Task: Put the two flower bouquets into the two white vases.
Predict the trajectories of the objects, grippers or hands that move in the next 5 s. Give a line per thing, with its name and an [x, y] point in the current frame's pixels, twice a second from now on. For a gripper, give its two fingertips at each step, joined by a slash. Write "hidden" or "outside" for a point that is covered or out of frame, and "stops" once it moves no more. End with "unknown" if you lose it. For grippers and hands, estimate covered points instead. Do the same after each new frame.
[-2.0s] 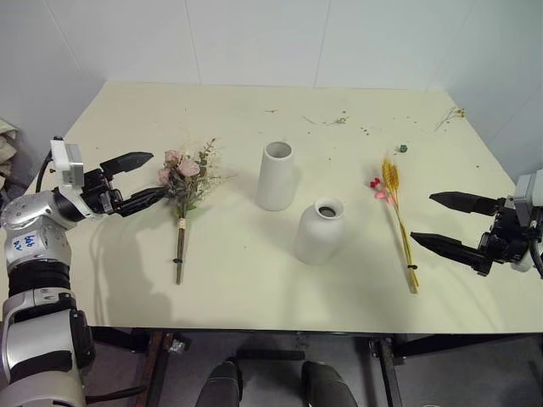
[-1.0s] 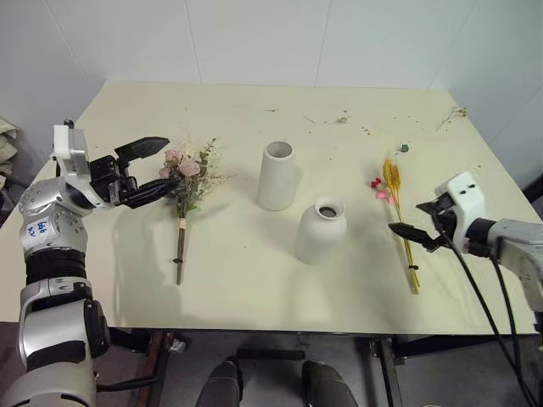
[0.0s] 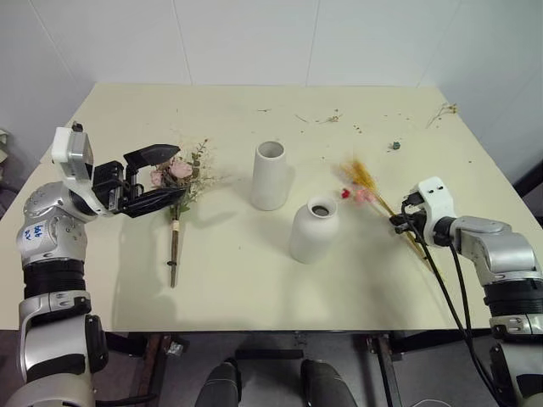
yellow wheat bouquet: [384, 208] [386, 140] [353, 55] [331, 55] [316, 50] [303, 71] [306, 97] [310, 116] [305, 142] [305, 147] [309, 147]
left gripper: [181, 149]/[187, 191] [173, 147]/[179, 185] [174, 129]/[178, 168] [172, 111]/[175, 150] [177, 113]/[179, 151] [178, 117]/[180, 155] [178, 119]/[180, 157] [179, 119]/[181, 156] [182, 119]/[184, 156] [175, 126]/[185, 163] [147, 157]/[177, 179]
right gripper: [399, 217]/[391, 220] [394, 157]/[387, 160] [355, 83]/[347, 87] [332, 85]/[324, 89] [315, 81]/[306, 86] [303, 103]/[294, 108] [308, 130]/[300, 135] [311, 151]/[303, 154] [328, 162]/[306, 189] [361, 185]/[348, 227] [387, 191]/[380, 231]

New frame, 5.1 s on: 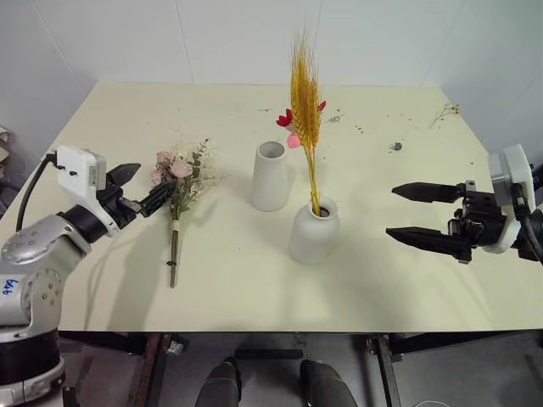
pink rose bouquet: [178, 200] [178, 200] [178, 200] [190, 200] [167, 112] [194, 76] [222, 43] [251, 10] [265, 33] [276, 52] [287, 71]
left gripper: [141, 165]/[175, 182] [148, 219]/[183, 223] [161, 225]/[196, 230] [177, 220]/[186, 223] [159, 149]/[168, 150] [191, 107]/[200, 106] [226, 64]/[235, 63] [261, 21]/[271, 19] [271, 47]/[283, 45] [277, 67]/[292, 67] [282, 82]/[300, 88]
right gripper: [391, 191]/[385, 231] [400, 185]/[395, 224] [400, 187]/[395, 226] [400, 188]/[395, 226] [417, 154]/[411, 194] [432, 144]/[425, 184] [450, 133]/[441, 174] [468, 122]/[457, 164] [475, 123]/[461, 164] [475, 129]/[460, 170] [475, 133]/[459, 174]

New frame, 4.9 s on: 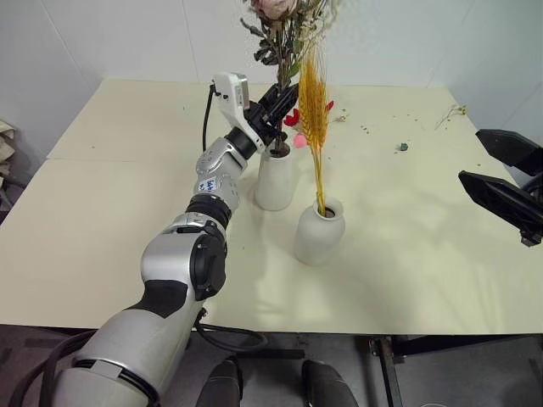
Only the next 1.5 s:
pink rose bouquet: [284, 68] [297, 85] [290, 87] [286, 90]
left gripper: [281, 83]/[299, 85] [287, 78]/[304, 102] [283, 87]/[297, 129] [229, 118]/[246, 153]
right gripper: [475, 133]/[459, 174] [477, 132]/[460, 173] [479, 131]/[463, 172] [484, 135]/[470, 175]

